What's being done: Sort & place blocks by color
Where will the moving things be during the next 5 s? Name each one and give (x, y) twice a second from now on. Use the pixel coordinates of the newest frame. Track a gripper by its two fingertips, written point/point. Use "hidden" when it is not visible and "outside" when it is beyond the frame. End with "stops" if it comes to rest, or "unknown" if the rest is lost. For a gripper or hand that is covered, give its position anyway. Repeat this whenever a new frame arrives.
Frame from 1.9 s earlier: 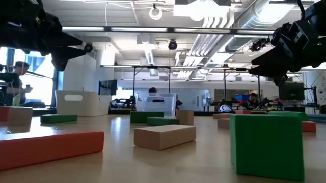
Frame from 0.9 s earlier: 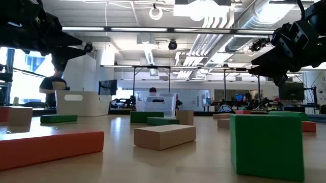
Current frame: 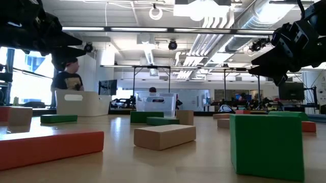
robot's right gripper: (251, 65)/(249, 72) (251, 65)/(249, 72) (251, 65)/(249, 72) (251, 65)/(249, 72) (251, 64)/(250, 73) (247, 43)/(245, 54) (249, 10)/(245, 23) (241, 24)/(243, 35) (253, 60)/(262, 68) (271, 85)/(283, 90) (278, 102)/(289, 104)

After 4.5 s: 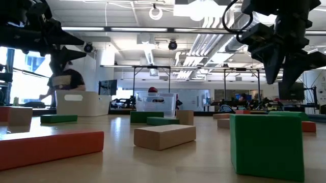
green cylinder block: (288, 117) (288, 117) (288, 117) (286, 116) (298, 77) (306, 54) hidden hidden hidden hidden hidden
robot's left gripper: (87, 55)/(85, 45) (87, 55)/(85, 45) (87, 55)/(85, 45) (87, 55)/(85, 45) (87, 55)/(85, 45) (89, 42)/(86, 31) (88, 22)/(84, 10) (89, 8)/outside (102, 17)/(100, 4) (104, 31)/(104, 17) (90, 42)/(92, 27)
robot's right gripper: (271, 85)/(283, 90) (278, 102)/(289, 104) (287, 123)/(299, 123) (287, 123)/(294, 124) (291, 89)/(299, 93) outside outside outside outside outside outside

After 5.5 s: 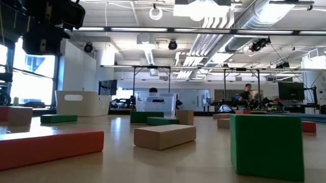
tan cube block: (20, 116) (20, 116) (20, 116) (20, 116) (20, 116) (20, 116) (20, 116) (20, 116) (21, 116) (25, 115) (29, 114)
robot's left gripper: (70, 39)/(74, 19) (69, 26)/(73, 5) (68, 18)/(72, 2) (62, 49)/(66, 41) (49, 60)/(54, 56) (38, 63)/(43, 61) (35, 75)/(41, 76) (26, 91)/(29, 93) (26, 99)/(28, 101) (21, 107)/(23, 109) (21, 110)/(24, 112)
robot's right gripper: outside outside (320, 6)/(322, 27) (304, 15)/(307, 34) (294, 20)/(296, 38) (292, 22)/(295, 39) (290, 22)/(293, 39) (290, 22)/(293, 39) (291, 21)/(294, 38) (287, 22)/(290, 39) (287, 22)/(290, 39)

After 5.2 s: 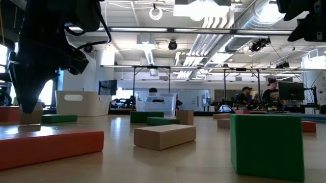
tan cube block: (31, 113) (32, 116) (34, 116) (54, 99) (73, 82) (88, 70) (85, 77) (81, 92) hidden hidden hidden
robot's left gripper: (27, 112)/(30, 114) (29, 114)/(33, 116) (32, 118)/(33, 120) (55, 93)/(57, 92) (87, 67)/(91, 65) (84, 73)/(88, 73) (80, 80)/(84, 80) (76, 81)/(85, 81) (80, 81)/(90, 79) (86, 79)/(96, 77) (86, 79)/(96, 77)
robot's right gripper: (287, 22)/(290, 39) (284, 22)/(288, 39) (281, 23)/(285, 39) (266, 11)/(270, 29) outside/(234, 9) outside/(221, 7) (216, 23)/(222, 31) (223, 59)/(231, 65) (227, 83)/(236, 88) (234, 101)/(244, 103) (237, 115)/(247, 115)

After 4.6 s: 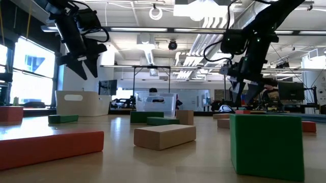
small red block: (243, 114) (243, 114) (232, 107) (210, 89) (182, 62) (164, 67) (160, 81) (155, 94) (148, 111) stops
robot's left gripper: (86, 79)/(96, 77) (86, 79)/(96, 77) (88, 78)/(97, 76) (89, 78)/(98, 76) (97, 74)/(106, 71) (102, 72)/(110, 66) (107, 67)/(115, 59) (113, 61)/(119, 52) (104, 63)/(111, 53) (87, 67)/(99, 58) (75, 82)/(91, 77)
robot's right gripper: (235, 104)/(245, 105) (238, 117)/(247, 117) (238, 117)/(242, 118) (198, 80)/(201, 83) (180, 47)/(182, 50) (158, 67)/(161, 70) (156, 85)/(159, 86) (153, 83)/(162, 87) (159, 63)/(167, 66) (162, 42)/(170, 44) (166, 42)/(173, 44)

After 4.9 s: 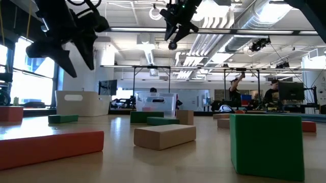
flat green rectangular block: (63, 119) (63, 119) (63, 119) (65, 119) (75, 106) (95, 82) (115, 55) (128, 31) (135, 20) stops
robot's left gripper: (77, 78)/(92, 72) (62, 100)/(81, 98) (51, 113)/(71, 114) (52, 122)/(65, 124) (63, 115)/(67, 116) (89, 85)/(91, 85) (111, 63)/(112, 61) (126, 35)/(126, 34) (132, 29)/(132, 30) (134, 27)/(135, 27) (134, 28)/(135, 27)
robot's right gripper: (165, 41)/(172, 43) (166, 42)/(173, 44) (167, 42)/(173, 44) (167, 42)/(173, 44) (165, 42)/(172, 45) (153, 26)/(160, 36) (141, 2)/(149, 17) outside/(148, 11) (139, 1)/(149, 15) (137, 15)/(147, 27) (138, 19)/(142, 24)

